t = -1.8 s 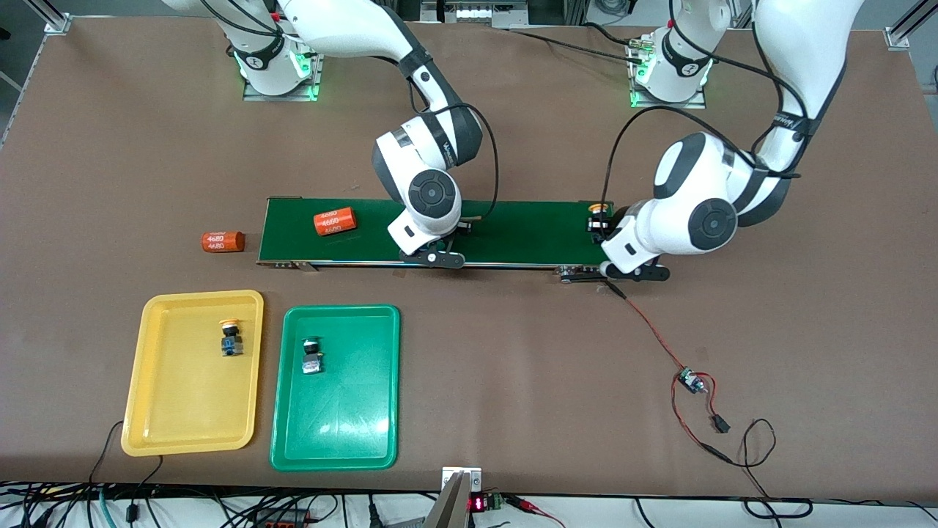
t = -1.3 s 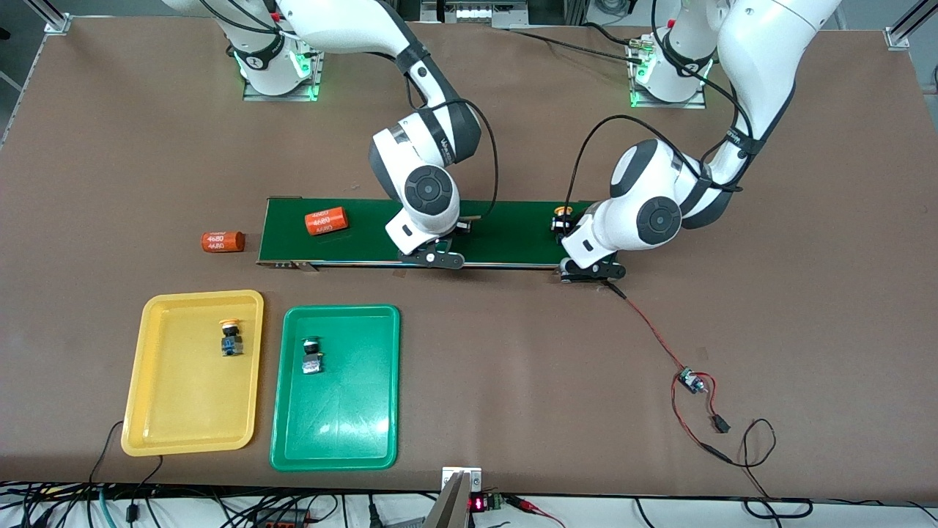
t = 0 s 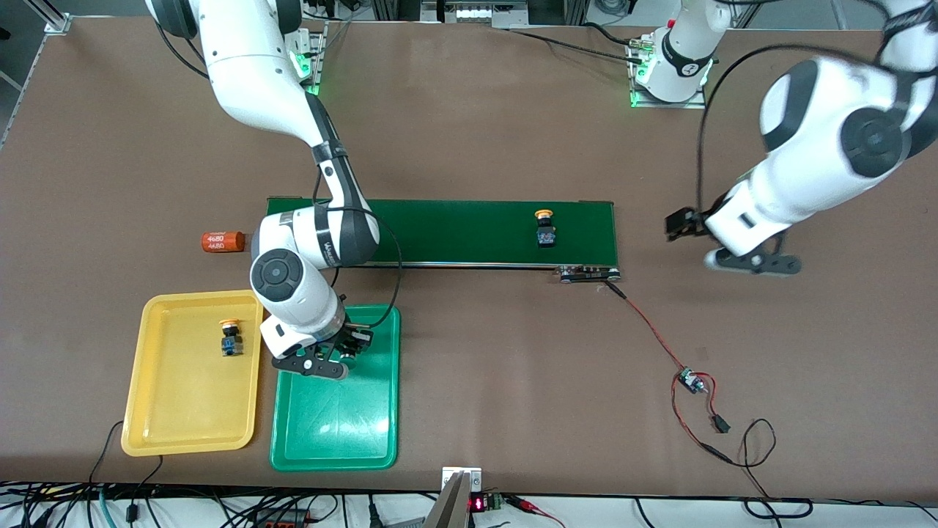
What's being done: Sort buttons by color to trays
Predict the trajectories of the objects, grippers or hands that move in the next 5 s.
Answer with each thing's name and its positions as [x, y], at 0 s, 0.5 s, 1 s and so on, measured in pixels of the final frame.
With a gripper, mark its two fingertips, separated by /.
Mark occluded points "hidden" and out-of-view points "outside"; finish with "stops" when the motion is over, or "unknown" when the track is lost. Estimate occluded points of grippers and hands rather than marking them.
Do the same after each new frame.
yellow-capped push button: [545, 229] [536, 228] [527, 227] [518, 227] [508, 227] [499, 227] [490, 227] [481, 227] [472, 226] hidden hidden
orange cylinder: hidden hidden [290, 220] hidden hidden [261, 221] hidden [248, 233] stops
robot's left gripper: [669, 237]/[716, 242] [747, 191]/[805, 195] [772, 171]/[832, 174] [783, 187]/[845, 190] stops
robot's right gripper: [338, 346]/[356, 349] [341, 350]/[358, 352] [324, 351]/[364, 357] [285, 345]/[330, 354] [247, 332]/[293, 343] [259, 315]/[308, 325] [281, 297]/[331, 303] [317, 268]/[365, 276] [370, 239]/[415, 245] [401, 230]/[444, 233] [411, 223]/[452, 225]

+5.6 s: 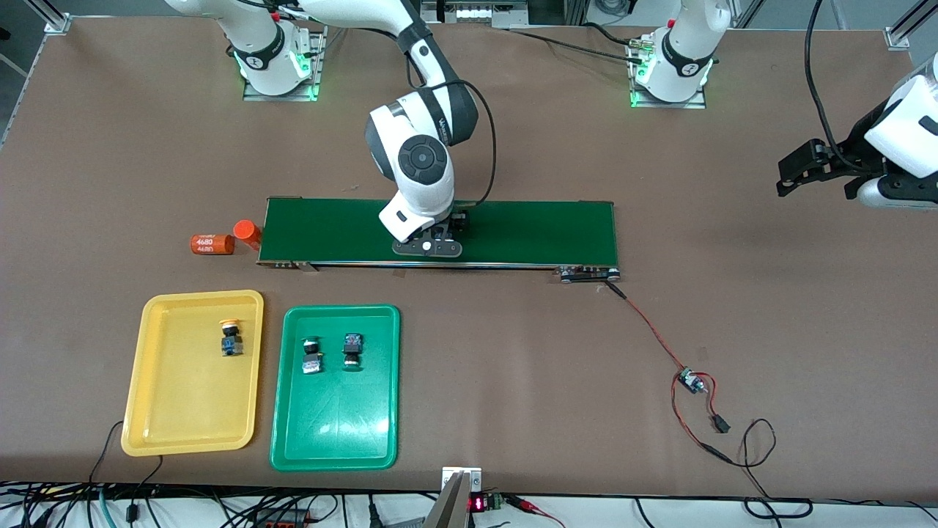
yellow-capped push button: hidden hidden hidden [366, 275] [274, 306] [217, 319] [195, 329] [197, 341] stops
robot's right gripper: [411, 229]/[452, 231] [420, 240]/[445, 242] [421, 245]/[439, 246] [340, 295]/[358, 301] [255, 325]/[273, 329] [199, 333]/[218, 335] [183, 344]/[202, 344] [185, 351]/[204, 350] [180, 359]/[208, 357] [166, 352]/[211, 346] [155, 334]/[200, 326]

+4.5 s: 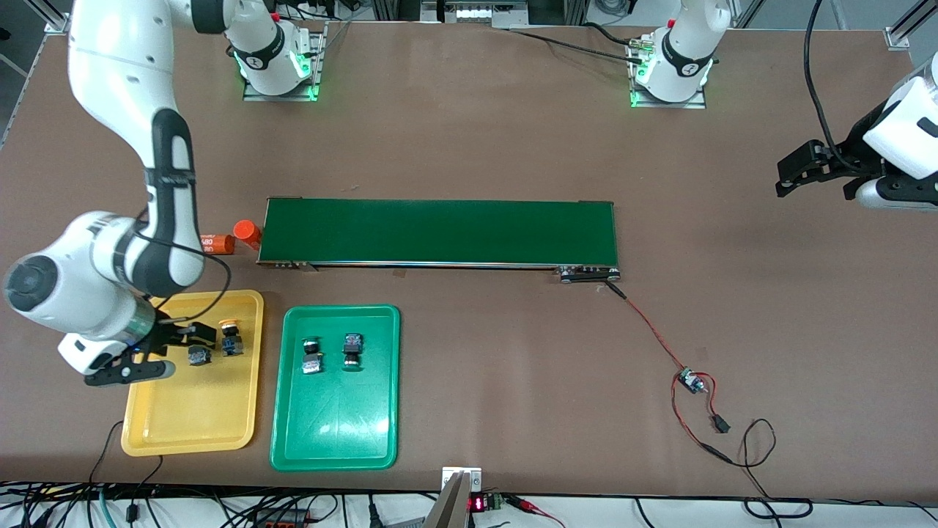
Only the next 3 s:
robot's right gripper: [165, 351]/[209, 345] [155, 333]/[201, 325] [138, 295]/[186, 290] [54, 247]/[109, 246] [32, 206]/[92, 212] [36, 184]/[96, 190] [33, 169]/[94, 174]

